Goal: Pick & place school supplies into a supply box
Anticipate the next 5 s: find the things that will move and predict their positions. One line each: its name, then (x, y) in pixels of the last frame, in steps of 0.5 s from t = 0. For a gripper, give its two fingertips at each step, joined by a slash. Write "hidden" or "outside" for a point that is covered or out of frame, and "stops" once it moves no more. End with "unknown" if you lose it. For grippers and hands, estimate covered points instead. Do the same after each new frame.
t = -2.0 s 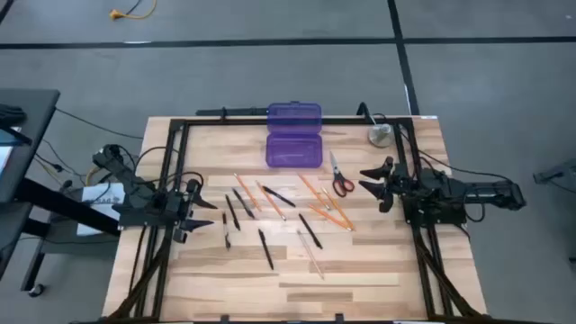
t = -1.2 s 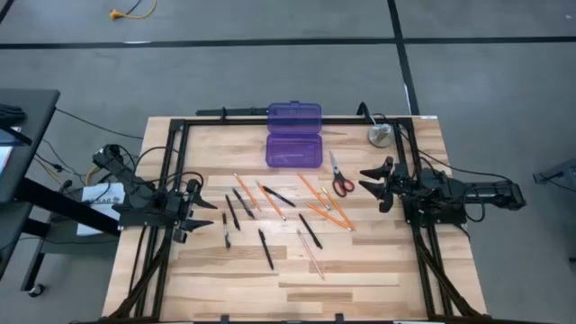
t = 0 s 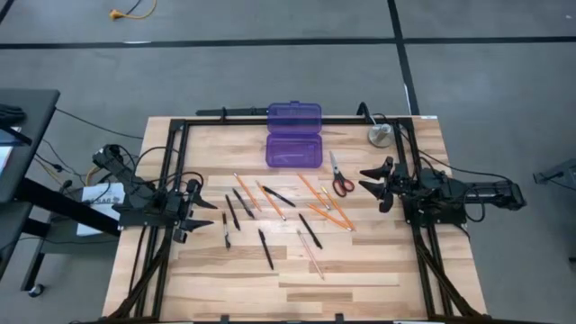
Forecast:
robot's right gripper: (358, 182)/(359, 173) (358, 181)/(359, 173) (367, 172)/(366, 163) (371, 161)/(372, 153) (359, 170)/(361, 162) (342, 186)/(346, 177) (338, 204)/(342, 196) (338, 212)/(344, 205) stops

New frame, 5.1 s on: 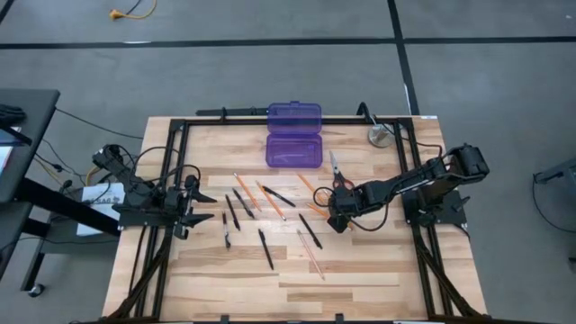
orange pencil: (338, 209) (338, 209) (338, 208) (337, 207) (338, 207) (340, 206) (342, 205) (345, 203) (345, 202) (346, 200) (336, 186)
robot's right gripper: (340, 214)/(345, 209) (341, 212)/(344, 209) (341, 211)/(342, 211) (337, 212)/(338, 212) (341, 205)/(341, 205) (342, 206)/(342, 206) (343, 206)/(346, 201) (346, 205)/(349, 199) (346, 204)/(349, 201) (345, 200)/(346, 200) (343, 197)/(343, 197)

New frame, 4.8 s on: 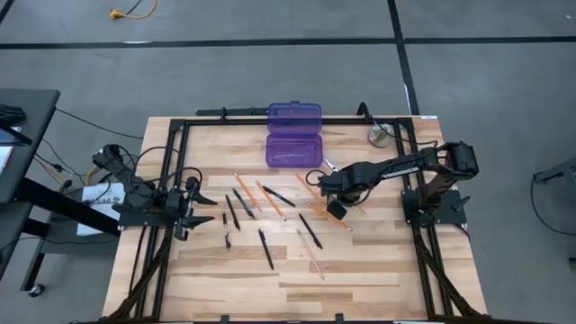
orange pencil: (346, 196) (322, 170) (304, 151) (298, 147) (296, 152) stops
robot's right gripper: (346, 198)/(346, 198) (330, 183)/(330, 183) (306, 149)/(306, 149) (300, 152)/(300, 152) (300, 153)/(301, 149) (313, 139)/(315, 135) (343, 162)/(345, 159) (347, 182)/(350, 179) (346, 188)/(349, 184) (345, 187)/(349, 182) (344, 192)/(348, 187)

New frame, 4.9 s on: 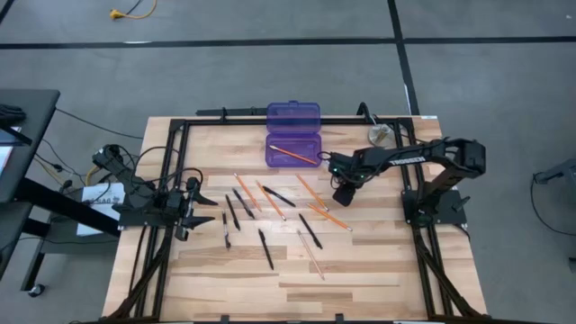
red-handled scissors: (340, 176) (340, 172) (340, 169) (336, 155) (311, 141) (300, 144) (296, 148) stops
robot's right gripper: (344, 191)/(348, 186) (346, 192)/(349, 189) (348, 188)/(348, 188) (341, 172)/(341, 172) (319, 156)/(319, 156) (311, 163)/(311, 163) (311, 163)/(311, 162) (310, 163)/(310, 161) (310, 161)/(311, 158) (314, 155)/(315, 152) (323, 157)/(324, 154)

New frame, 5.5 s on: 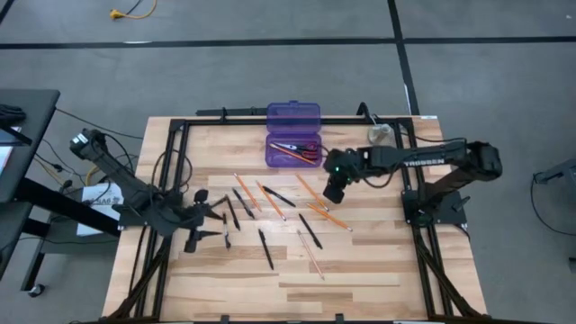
robot's left gripper: (224, 222)/(222, 234) (223, 230)/(217, 241) (221, 225)/(223, 237) (231, 232)/(240, 236) (220, 225)/(230, 227) stops
robot's right gripper: (329, 180)/(330, 177) (328, 187)/(330, 184) (335, 184)/(336, 180) (332, 172)/(334, 168) (336, 174)/(337, 170) stops

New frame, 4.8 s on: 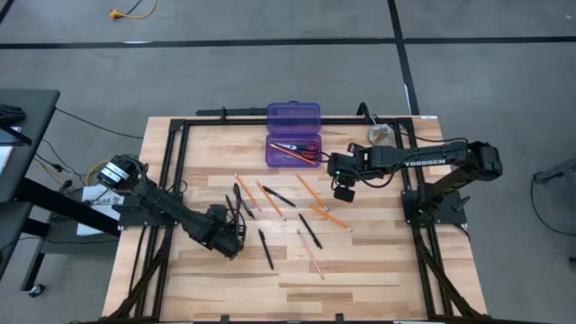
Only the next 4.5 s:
black pen: hidden hidden hidden hidden hidden hidden hidden (278, 140) (288, 139) (291, 148)
robot's left gripper: (219, 229)/(230, 230) (222, 228)/(228, 229) (224, 229)/(226, 229) (224, 228)/(227, 228) (219, 226)/(222, 227) (228, 196)/(231, 197) (257, 163)/(258, 164) (280, 132)/(281, 134) (289, 137)/(289, 139) (290, 150)/(290, 152)

